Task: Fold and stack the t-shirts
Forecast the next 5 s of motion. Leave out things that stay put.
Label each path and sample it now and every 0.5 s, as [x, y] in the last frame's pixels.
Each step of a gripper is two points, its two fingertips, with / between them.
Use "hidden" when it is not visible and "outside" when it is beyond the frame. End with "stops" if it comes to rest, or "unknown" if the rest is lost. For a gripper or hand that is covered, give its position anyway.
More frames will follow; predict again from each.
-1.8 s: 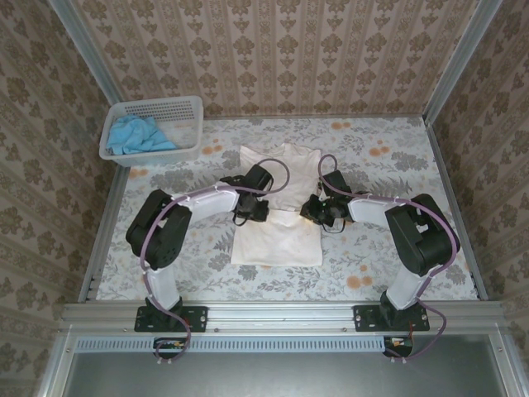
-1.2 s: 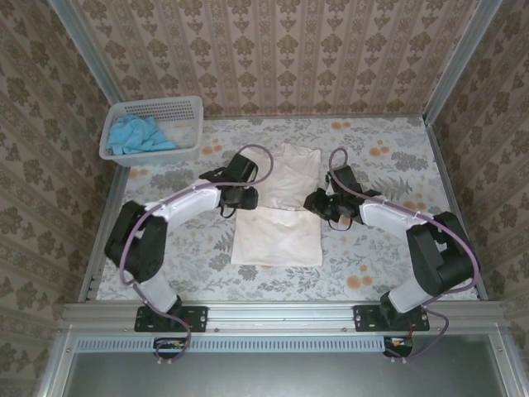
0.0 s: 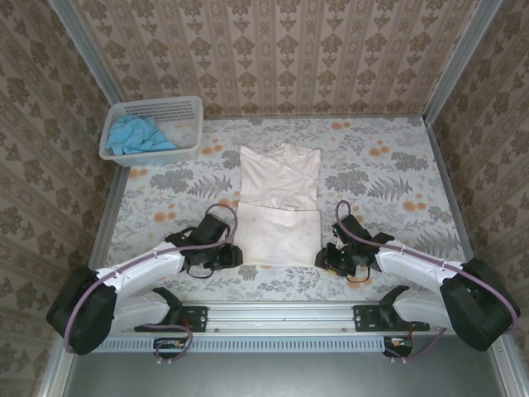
white t-shirt: [279, 208] [279, 208] [279, 208] [280, 213] [280, 221] [280, 211] [279, 201] [278, 190] [279, 182] [279, 185] [280, 197]
robot's left gripper: [230, 262]/[239, 260] [230, 263]/[241, 261] [235, 260]/[235, 260] [236, 266]/[236, 266] [232, 281]/[232, 281] [235, 257]/[235, 257] [233, 196]/[233, 196] [243, 144]/[243, 144] [235, 144]/[251, 137] [256, 189]/[261, 188] [256, 216]/[261, 215]
robot's right gripper: [316, 265]/[325, 269] [315, 264]/[323, 268] [315, 263]/[316, 263] [322, 268]/[323, 268] [328, 286]/[328, 286] [324, 261]/[324, 261] [320, 203]/[320, 203] [319, 167]/[319, 167] [320, 161]/[330, 169] [289, 201]/[292, 203] [300, 221]/[303, 223]

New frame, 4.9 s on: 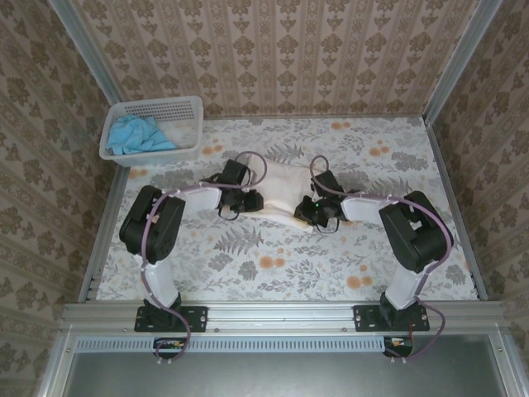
white t-shirt: [279, 192] [284, 215] [284, 216] [283, 214] [280, 212] [280, 212] [274, 215] [273, 215] [272, 214] [290, 205] [338, 181]
robot's left gripper: [255, 207]/[260, 207] [256, 239]/[264, 238] [261, 189]/[261, 189] [245, 192]/[247, 191] [259, 180]/[262, 180] [283, 237]/[283, 237] [268, 244]/[274, 245] [223, 222]/[250, 222] [195, 224]/[224, 221] stops
robot's right gripper: [297, 217]/[300, 218] [315, 232]/[322, 235] [309, 195]/[309, 195] [314, 188]/[314, 188] [317, 195]/[322, 199] [303, 236]/[304, 236] [309, 240]/[313, 241] [310, 220]/[329, 228] [308, 218]/[318, 222] [323, 206]/[324, 206] [386, 165]/[387, 165]

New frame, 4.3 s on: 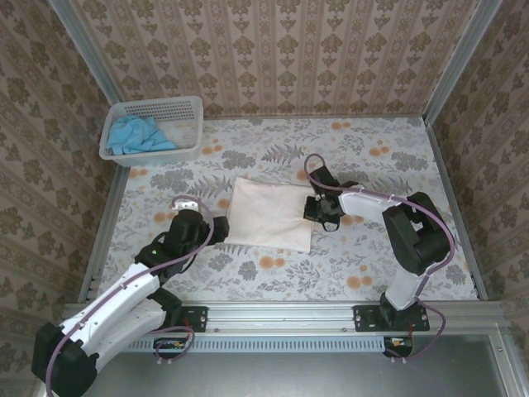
white t-shirt: [271, 214] [319, 191] [366, 167] [389, 156] [396, 152] [398, 152] [399, 152] [398, 149] stops
robot's left gripper: [192, 224]/[221, 220] [192, 225]/[220, 221] [196, 225]/[224, 221] [203, 224]/[230, 221] [204, 224]/[232, 221] [204, 221]/[231, 218] [203, 221]/[230, 218] [202, 221]/[230, 218] [202, 219]/[230, 217] [200, 169]/[233, 167] [184, 153]/[218, 151]
robot's right gripper: [312, 216]/[313, 217] [360, 180]/[361, 180] [410, 155]/[410, 156] [425, 131]/[425, 131] [420, 132]/[437, 139] [358, 138]/[379, 139] [359, 161]/[375, 160] [361, 149]/[367, 150] [350, 138]/[367, 141] [353, 111]/[376, 115] [358, 153]/[390, 157]

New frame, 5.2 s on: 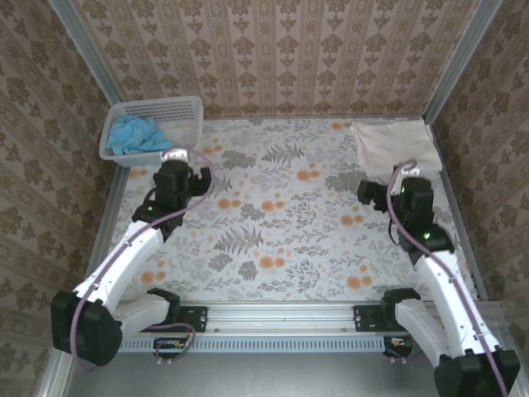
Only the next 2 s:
robot's left gripper: [171, 172]/[203, 169] [141, 204]/[169, 194] [150, 191]/[178, 186] [159, 189]/[188, 188] [158, 189]/[186, 188]
robot's right gripper: [365, 182]/[396, 187] [370, 197]/[400, 204] [364, 185]/[392, 189] [358, 179]/[386, 180] [356, 180]/[385, 181]

